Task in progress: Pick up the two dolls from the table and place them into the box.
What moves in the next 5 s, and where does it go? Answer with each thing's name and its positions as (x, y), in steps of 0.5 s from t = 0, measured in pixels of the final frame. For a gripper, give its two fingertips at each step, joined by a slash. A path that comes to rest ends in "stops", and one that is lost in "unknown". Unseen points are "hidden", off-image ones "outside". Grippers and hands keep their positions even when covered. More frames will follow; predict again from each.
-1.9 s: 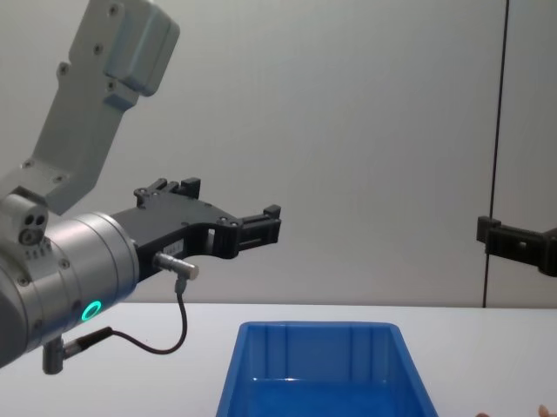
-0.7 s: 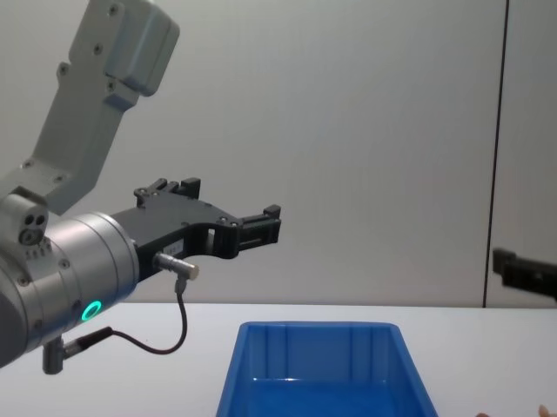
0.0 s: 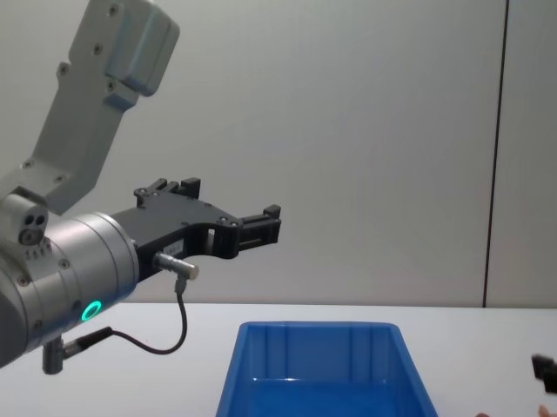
pink toy pig: (547, 413) (547, 413) (547, 413) (545, 409) (529, 400) (474, 386) (418, 373) (371, 372) (336, 390) (302, 407) (288, 414)
right gripper: (539, 366)/(555, 334) outside outside outside outside outside outside (389, 358)/(426, 334) (414, 370)/(463, 342) (440, 383)/(499, 350) outside

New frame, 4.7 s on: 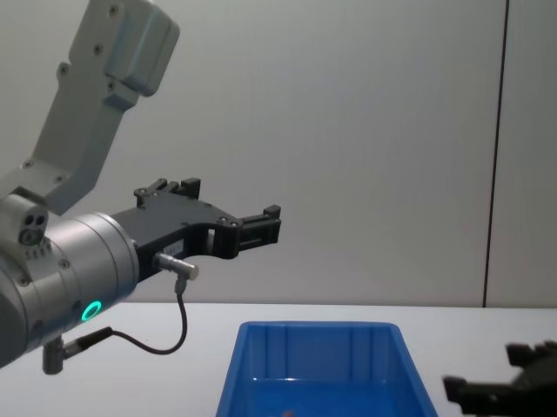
brown toy lion: (482, 415) (482, 415) (482, 415) (479, 412) (456, 375) (429, 328) (402, 281) (317, 408) (334, 411) stops
left gripper: (193, 186)/(273, 215) (193, 186)/(273, 215) (193, 186)/(273, 215) (193, 186)/(273, 215) (193, 186)/(273, 215) (193, 186)/(273, 215) (193, 186)/(273, 215) (193, 186)/(273, 215) (193, 186)/(273, 215) (187, 195)/(267, 224) (155, 241)/(237, 270)
right gripper: (450, 387)/(513, 354) outside outside outside outside outside (390, 300)/(420, 283) (343, 336)/(398, 304) (378, 320)/(440, 288) (433, 323)/(494, 293) (455, 325)/(516, 296)

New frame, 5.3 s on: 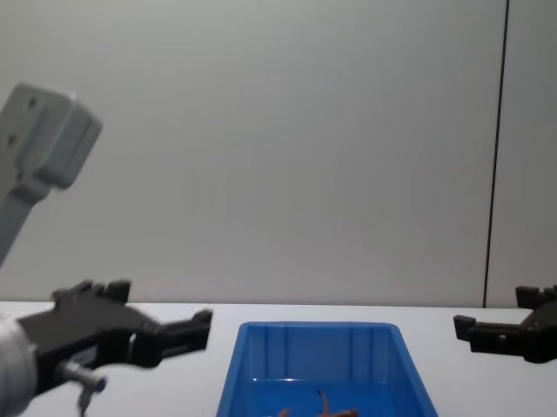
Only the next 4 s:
small blue toy: hidden hidden hidden hidden hidden hidden (160, 359) (238, 340) (285, 328)
left gripper: (122, 289)/(205, 319) (82, 365)/(164, 399) (82, 410)/(160, 415) (97, 415)/(151, 415) (110, 399)/(152, 403) (123, 376)/(158, 386) (148, 344)/(180, 360) (220, 272)/(264, 297) (264, 228)/(314, 260)

